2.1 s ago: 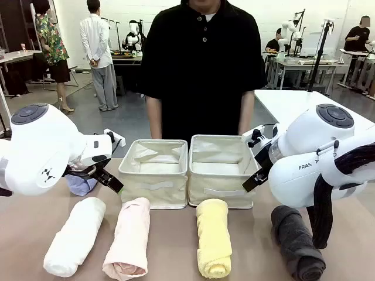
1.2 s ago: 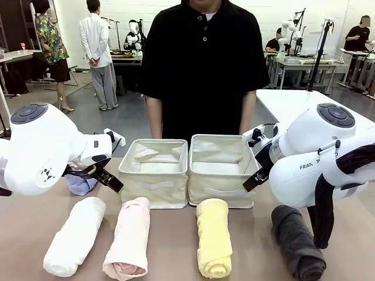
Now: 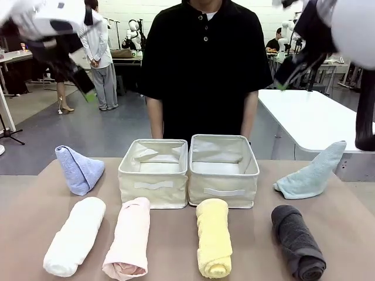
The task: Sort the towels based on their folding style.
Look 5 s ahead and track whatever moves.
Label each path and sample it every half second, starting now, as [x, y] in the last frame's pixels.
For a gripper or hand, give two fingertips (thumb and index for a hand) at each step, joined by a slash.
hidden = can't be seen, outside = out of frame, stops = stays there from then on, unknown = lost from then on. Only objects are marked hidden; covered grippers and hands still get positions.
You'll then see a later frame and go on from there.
white rolled towel: [76, 236] [76, 236] [76, 236] [76, 236] [76, 236] [76, 236] [84, 216] [99, 183] [149, 151] [214, 144] [219, 161]
hand on the left: outside outside outside outside outside [141, 157]/[130, 169] [117, 171]/[97, 180] [122, 159]/[96, 165] [157, 139]/[145, 147] [210, 132]/[222, 144] [218, 151]/[227, 161]
robot's left gripper: [91, 98]/[71, 80] [90, 101]/[71, 83] [52, 72]/[47, 60] outside outside outside outside outside outside [46, 126]/[21, 121] [66, 143]/[40, 140]
robot's right gripper: [310, 69]/[279, 88] [309, 71]/[279, 89] [348, 52]/[330, 62] outside outside stops

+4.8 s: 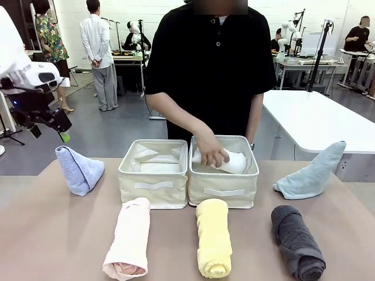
yellow rolled towel: [214, 238] [214, 238] [214, 238] [214, 238] [214, 238] [214, 238] [214, 238] [214, 238] [214, 231] [217, 197] [219, 163]
blue triangle-folded towel: [79, 170] [79, 170] [79, 170] [79, 170] [79, 170] [78, 171] [74, 164] [58, 130] [49, 109] [83, 116] [118, 123]
hand on the right: outside outside outside outside outside outside [224, 136]/[224, 145] [213, 131]/[216, 143] [196, 208]/[223, 225] [203, 179]/[220, 196] [209, 149]/[217, 166]
robot's left gripper: [64, 140]/[39, 136] [64, 147]/[38, 143] [65, 149]/[39, 146] [71, 163]/[46, 159] [64, 162]/[58, 162] [63, 163]/[61, 163] [65, 160]/[60, 159] [45, 109]/[40, 108] [31, 92]/[26, 91] [44, 91]/[39, 90] [97, 96]/[97, 94]

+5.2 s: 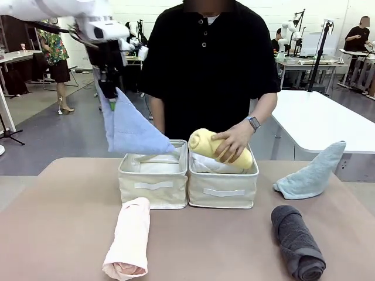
yellow rolled towel: [220, 149] [221, 159] [221, 169] stops
blue triangle-folded towel: [132, 126] [139, 135] [146, 144] [147, 155] [147, 164] [145, 169] stops
hand on the right: [212, 138]/[216, 155] [206, 153]/[214, 164] [200, 169]/[212, 174] [207, 139]/[211, 145] [213, 116]/[210, 121] outside outside outside outside [248, 115]/[245, 122] [256, 156]/[265, 165]
robot's left gripper: [114, 107]/[115, 105] [132, 112]/[134, 110] [133, 123]/[135, 121] [140, 137]/[142, 135] [137, 155]/[138, 152] [134, 170]/[137, 166] [133, 172]/[138, 164] [132, 171]/[139, 160] [128, 157]/[135, 145] [56, 99]/[63, 88] [20, 97]/[25, 90]

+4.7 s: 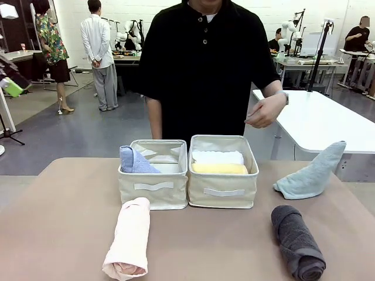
dark grey rolled towel: [298, 242] [298, 243] [300, 243] [299, 216] [243, 144] [218, 155] [221, 177] hidden hidden hidden hidden
hand on the right: [248, 115]/[245, 122] [261, 184]/[279, 193] [274, 239]/[308, 251] [276, 209]/[319, 223] [246, 134]/[253, 147] [209, 147]/[217, 158] [213, 173]/[223, 179] [211, 173]/[221, 177] outside outside outside
robot's left gripper: [22, 95]/[31, 87] [18, 97]/[25, 90] outside outside outside outside outside [11, 89]/[4, 81] stops
robot's right gripper: outside outside outside outside outside outside outside outside outside/[360, 110] outside/[362, 117] [341, 111]/[338, 121]

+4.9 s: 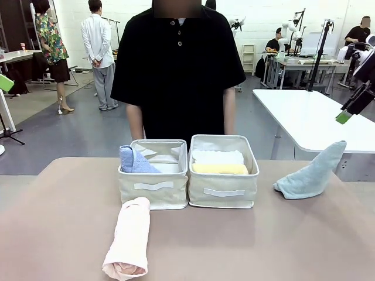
pink rolled towel: [129, 239] [129, 239] [129, 239] [129, 239] [129, 239] [129, 239] [129, 240] [128, 242] [163, 179] [197, 154] [221, 145]
mint triangle-folded towel: [311, 175] [311, 175] [311, 175] [311, 175] [311, 175] [311, 175] [311, 175] [311, 174] [314, 142] [344, 128] [373, 125]
hand on the left: outside outside outside outside [174, 145]/[168, 153] [156, 173]/[147, 183] [150, 231]/[124, 246] [147, 236]/[119, 257] [170, 161]/[156, 178] [203, 138]/[205, 150] [229, 135]/[244, 142]
robot's right gripper: [347, 112]/[340, 122] [340, 115]/[342, 128] [339, 115]/[341, 128] [327, 128]/[339, 145] [332, 143]/[346, 160] [327, 152]/[337, 166] [328, 159]/[330, 162] [328, 158]/[330, 161] [334, 124]/[335, 128] [329, 95]/[331, 99] outside

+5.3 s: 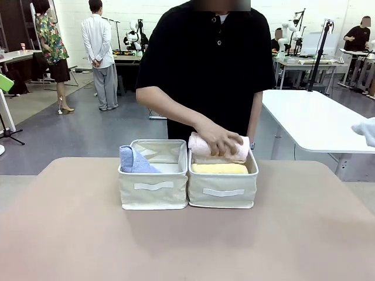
mint triangle-folded towel: [372, 130] [370, 132] [369, 132] [353, 133] [316, 135] [279, 137] [221, 141] [191, 128] [178, 122] [171, 124] [164, 128]
hand on the left: [228, 136]/[242, 143] [230, 139]/[243, 146] [189, 119]/[192, 125] outside outside outside outside outside outside outside outside
robot's right gripper: outside outside outside outside [294, 111]/[293, 115] [295, 110]/[294, 115] [240, 123]/[239, 127] [203, 104]/[202, 108] [195, 103]/[193, 106] [186, 105]/[184, 108] [181, 112]/[179, 114]

